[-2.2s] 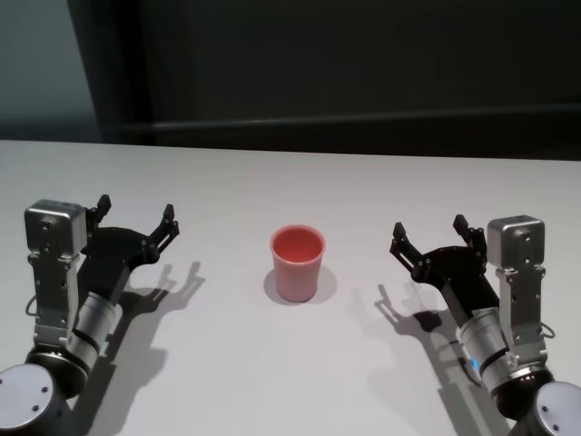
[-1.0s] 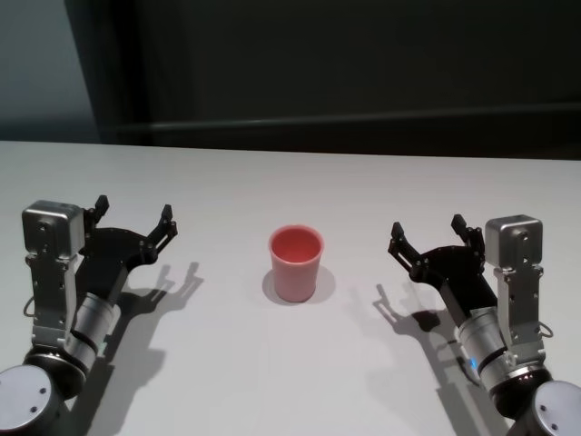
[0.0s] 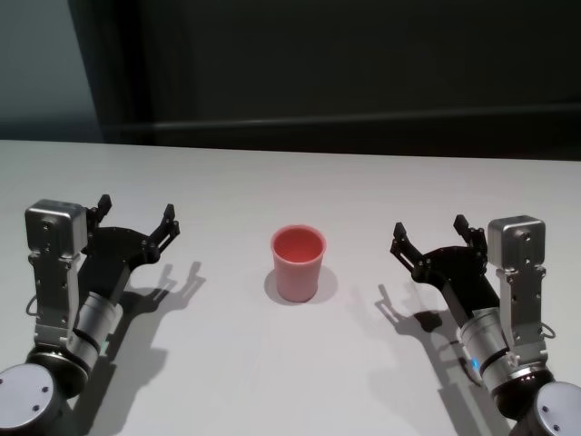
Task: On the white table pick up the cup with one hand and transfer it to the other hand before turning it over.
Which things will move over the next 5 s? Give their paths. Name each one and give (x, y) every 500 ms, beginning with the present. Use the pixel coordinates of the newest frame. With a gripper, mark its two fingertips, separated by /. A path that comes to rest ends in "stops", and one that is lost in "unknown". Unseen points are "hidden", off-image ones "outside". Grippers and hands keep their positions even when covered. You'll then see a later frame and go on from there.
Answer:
robot's left gripper: (102, 192)/(162, 201) (102, 192)/(162, 201) (102, 192)/(162, 201) (102, 192)/(162, 201) (101, 191)/(161, 200) (101, 182)/(161, 196) (98, 157)/(158, 184) (114, 125)/(167, 171) (153, 119)/(190, 178) (199, 128)/(218, 194) (233, 150)/(230, 217)

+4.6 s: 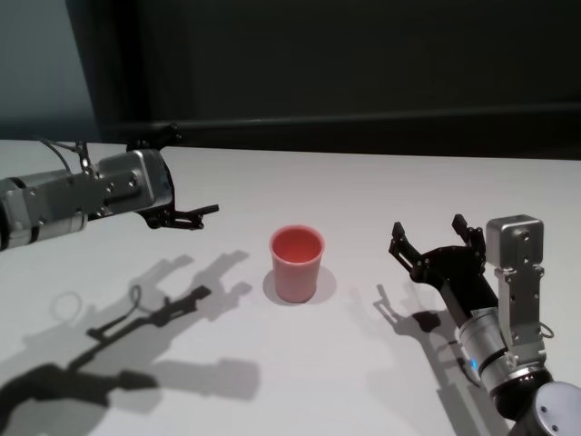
robot's left gripper: (208, 132)/(222, 199) (238, 156)/(231, 222) (259, 181)/(236, 242) (277, 200)/(245, 255) (293, 211)/(256, 263) (301, 219)/(262, 267) (307, 229)/(267, 275) (309, 240)/(269, 284) (308, 248)/(268, 292) stops

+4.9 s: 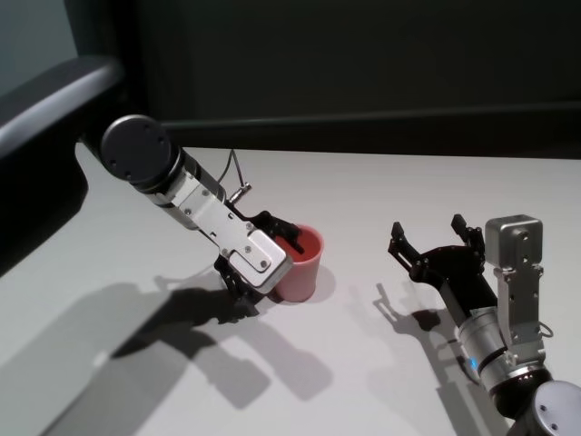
pink plastic cup: (297, 263) (297, 263) (295, 260) (293, 257) (296, 245) (301, 229) (307, 213) (306, 170) (304, 128) (307, 99) (327, 126)
robot's left gripper: (309, 251)/(271, 293) (305, 256)/(276, 289) (297, 264)/(282, 280) (290, 268)/(286, 273) (290, 268)/(287, 271) (298, 253)/(296, 257) (301, 222)/(299, 226) (300, 170)/(299, 175) (302, 116)/(303, 121) (314, 114)/(316, 118) (326, 129)/(328, 133)

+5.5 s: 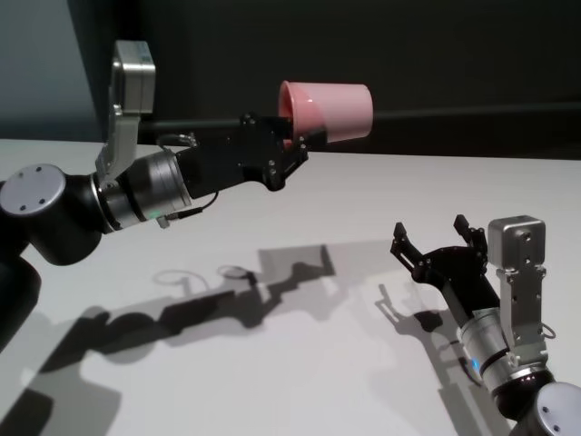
pink plastic cup: (325, 114) (324, 100) (323, 88) (324, 84) (327, 92) stops
robot's left gripper: (323, 118)/(325, 121) (321, 104)/(323, 108) (321, 93)/(323, 97) (323, 93)/(324, 97) (324, 99)/(326, 102) stops
robot's right gripper: (400, 225)/(457, 218) (400, 225)/(457, 218) (400, 225)/(457, 218) (400, 225)/(457, 218) (400, 225)/(457, 218) (397, 221)/(453, 216) (395, 205)/(448, 204) (414, 178)/(462, 185) (443, 152)/(480, 169) (458, 134)/(484, 158) (458, 115)/(475, 141)

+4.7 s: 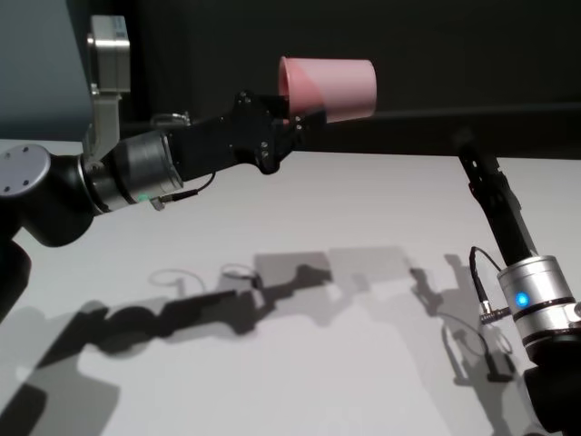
robot's right gripper: (460, 127)/(482, 152) (453, 106)/(468, 134) (435, 90)/(447, 117) (413, 82)/(425, 107) (395, 76)/(406, 101) (387, 73)/(397, 97) (386, 72)/(396, 95) (396, 70)/(403, 93) (400, 68)/(402, 92) (386, 67)/(385, 92) (374, 62)/(370, 87)

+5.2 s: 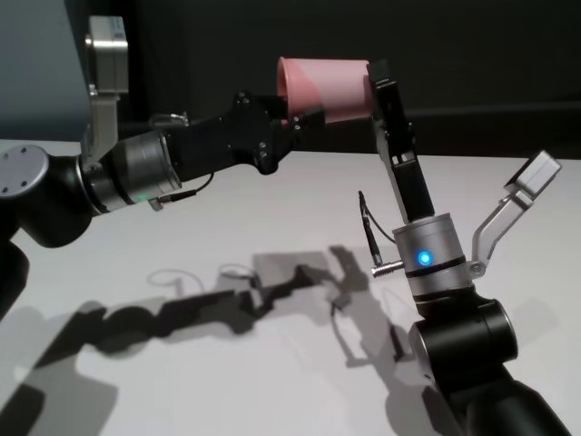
robot's left gripper: (324, 98)/(326, 102) (324, 98)/(326, 102) (324, 98)/(326, 102) (324, 98)/(326, 102) (324, 98)/(326, 102) (324, 98)/(326, 102) (324, 98)/(326, 102) (324, 98)/(326, 102) (324, 96)/(327, 102) (325, 89)/(333, 108) (321, 80)/(338, 118)
robot's right gripper: (370, 59)/(365, 84) (361, 53)/(353, 79) (357, 50)/(348, 77) (356, 52)/(345, 79) (354, 55)/(344, 82) (354, 55)/(345, 82) stops

